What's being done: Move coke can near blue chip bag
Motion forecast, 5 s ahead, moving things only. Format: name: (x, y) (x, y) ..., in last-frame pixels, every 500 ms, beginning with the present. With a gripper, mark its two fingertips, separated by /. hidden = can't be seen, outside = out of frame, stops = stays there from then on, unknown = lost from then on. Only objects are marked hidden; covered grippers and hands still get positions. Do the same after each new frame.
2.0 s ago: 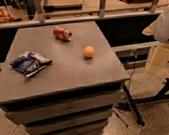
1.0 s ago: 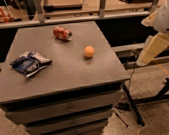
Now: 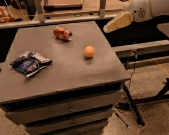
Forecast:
red coke can: (63, 33) (63, 33) (63, 33) (63, 33) (63, 33) (63, 33) (63, 33) (63, 33) (63, 33) (64, 32) (67, 31)
robot gripper with yellow fingers: (105, 30)/(121, 5) (98, 28)/(115, 7) (96, 30)/(113, 9) (89, 34)/(108, 15) (84, 36)/(101, 18) (77, 38)/(92, 20) (69, 40)/(83, 23) (64, 42)/(78, 25) (60, 42)/(74, 27) (63, 37)/(70, 28) (66, 34)/(71, 27)

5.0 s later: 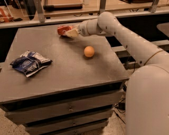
red coke can: (67, 31) (64, 28) (62, 26) (61, 27) (59, 28) (52, 32) (45, 39) (42, 42) (40, 45) stops
robot gripper with yellow fingers: (66, 34)/(71, 27) (66, 31)/(70, 24) (65, 29)/(69, 20) (65, 30)/(68, 21) (63, 31)/(65, 21) (57, 35)/(59, 25) (49, 42)/(52, 31) (46, 46)/(49, 35) (44, 49)/(48, 37) stops

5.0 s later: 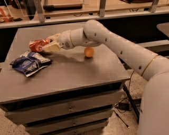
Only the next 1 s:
red coke can: (40, 45) (42, 48) (43, 48)
robot gripper with yellow fingers: (43, 49)/(48, 38) (44, 56)/(55, 34) (48, 55)/(59, 32)

